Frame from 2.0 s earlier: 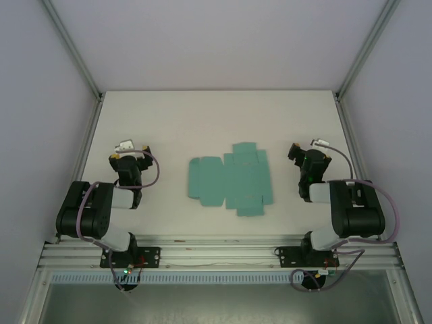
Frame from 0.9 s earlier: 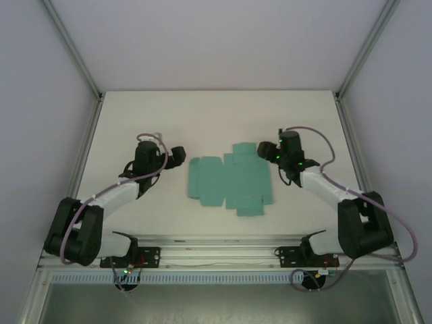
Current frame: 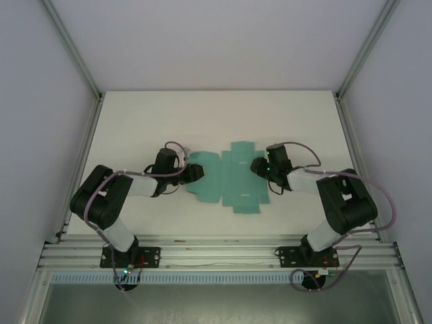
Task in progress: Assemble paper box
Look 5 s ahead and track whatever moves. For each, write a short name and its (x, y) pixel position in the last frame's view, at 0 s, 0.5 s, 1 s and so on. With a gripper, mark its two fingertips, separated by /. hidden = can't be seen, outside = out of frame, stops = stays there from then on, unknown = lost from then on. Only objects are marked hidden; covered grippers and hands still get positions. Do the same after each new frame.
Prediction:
teal paper box: (230, 178) (232, 161) (230, 152) (226, 144) (224, 147) (219, 175) (216, 181) (216, 180) (213, 176) (214, 172) (214, 172)
robot's left gripper: (202, 172)/(207, 171) (207, 154)/(207, 154) (195, 142)/(195, 142) (190, 140)/(190, 140) (174, 142)/(187, 140) (165, 148)/(185, 144) (198, 142)/(214, 140) (206, 142)/(218, 141) (217, 141)/(226, 138) (174, 142)/(193, 139) (165, 157)/(186, 155)
robot's right gripper: (250, 167)/(258, 168) (255, 156)/(266, 158) (259, 155)/(268, 149) (262, 156)/(263, 154) (259, 155)/(259, 154) (245, 167)/(245, 166) (238, 160)/(238, 160) (236, 156)/(236, 156) (234, 153)/(234, 153) (239, 152)/(239, 152) (240, 155)/(240, 155)

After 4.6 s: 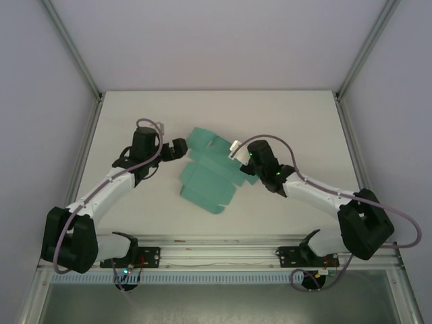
robot's left gripper: (165, 146)/(186, 143) (171, 156)/(191, 156) (192, 156)/(202, 157) (198, 157)/(200, 157) (186, 158)/(200, 157) (154, 151)/(175, 146) (177, 150)/(193, 150) (188, 156)/(202, 159) (196, 156)/(207, 160) (199, 152)/(210, 157) (202, 148)/(206, 150)
robot's right gripper: (241, 152)/(241, 152) (240, 155)/(240, 155) (237, 155)/(237, 154) (237, 154)/(237, 154) (234, 153)/(234, 153) (229, 150)/(229, 150) (229, 148)/(229, 148) (230, 148)/(230, 148) (229, 154)/(229, 154) stops

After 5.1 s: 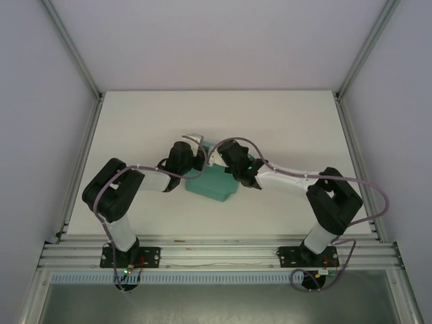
teal paper box: (219, 169) (220, 173) (223, 179) (225, 181) (225, 182) (224, 180) (224, 175) (219, 164) (216, 157) (214, 157) (211, 157)
robot's left gripper: (202, 147)/(205, 149) (205, 149)/(206, 149) (217, 158)/(218, 158) (219, 156)/(221, 157) (217, 158)/(222, 161) (216, 153)/(223, 157) (220, 153)/(221, 153) (207, 145)/(208, 145) (209, 143)/(210, 143) (207, 139)/(208, 139) (198, 142)/(199, 142)
robot's right gripper: (227, 152)/(227, 152) (222, 163)/(228, 144) (221, 142)/(232, 131) (218, 153)/(225, 145) (219, 152)/(225, 145) (219, 152)/(225, 146) (219, 150)/(227, 143) (239, 150)/(254, 136) (241, 148)/(243, 146) (239, 147)/(239, 147) (243, 151)/(264, 137)

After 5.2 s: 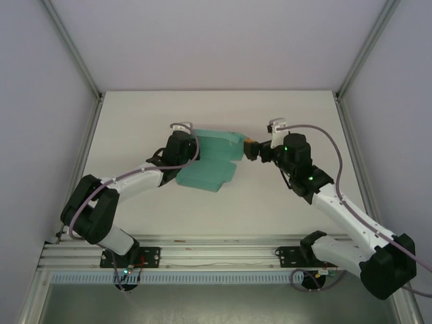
robot's right gripper: (244, 143)/(266, 131) (230, 143)/(251, 132) (223, 136)/(246, 129) (251, 147)/(276, 144) (246, 157)/(270, 152) (238, 146)/(261, 138) (231, 146)/(253, 138) (259, 140)/(284, 135) (257, 146)/(271, 141) (237, 152)/(245, 145) (228, 148)/(237, 141)

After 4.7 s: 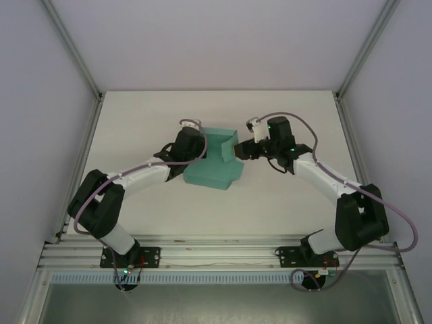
teal paper box: (215, 157) (212, 156) (214, 155) (216, 152) (217, 150) (219, 149) (221, 149) (223, 147) (220, 151) (215, 160) (209, 179)
robot's left gripper: (202, 139)/(204, 139) (197, 139)/(199, 139) (199, 138)/(200, 138) (200, 136)/(201, 136) (200, 135)/(201, 135) (200, 137)/(201, 136) (201, 137)/(202, 137) (204, 136)/(205, 136) (201, 136)/(202, 136) (204, 134)/(205, 135) (215, 156)/(215, 157)
robot's right gripper: (232, 150)/(240, 143) (230, 151)/(239, 142) (228, 151)/(236, 143) (225, 137)/(230, 133) (231, 130)/(232, 130) (229, 131)/(235, 129) (235, 132)/(236, 132) (239, 128)/(240, 128) (227, 138)/(248, 129) (250, 128)/(275, 125) (269, 152)/(293, 154)

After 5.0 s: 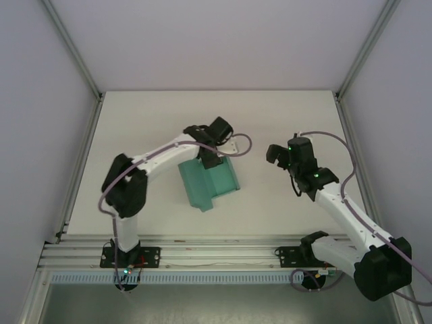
teal paper box: (209, 179) (214, 169) (219, 173) (218, 164) (217, 156) (216, 148) (218, 148) (220, 149) (221, 149) (220, 148) (217, 140)
robot's left gripper: (214, 156)/(215, 157) (220, 157)/(220, 159) (225, 144)/(226, 163) (214, 107)/(230, 129) (150, 139)/(174, 136) (150, 141)/(173, 136) (163, 132)/(185, 133) (192, 126)/(209, 138) (200, 132)/(206, 138) (202, 134)/(202, 134) (201, 125)/(202, 125)
robot's right gripper: (269, 152)/(293, 154) (274, 152)/(299, 156) (276, 152)/(300, 156) (257, 155)/(278, 151) (218, 160)/(225, 150) (228, 156)/(229, 155) (232, 163)/(240, 162) (225, 152)/(246, 141) (229, 139)/(242, 126) (234, 136)/(236, 134) (231, 130)/(232, 130)

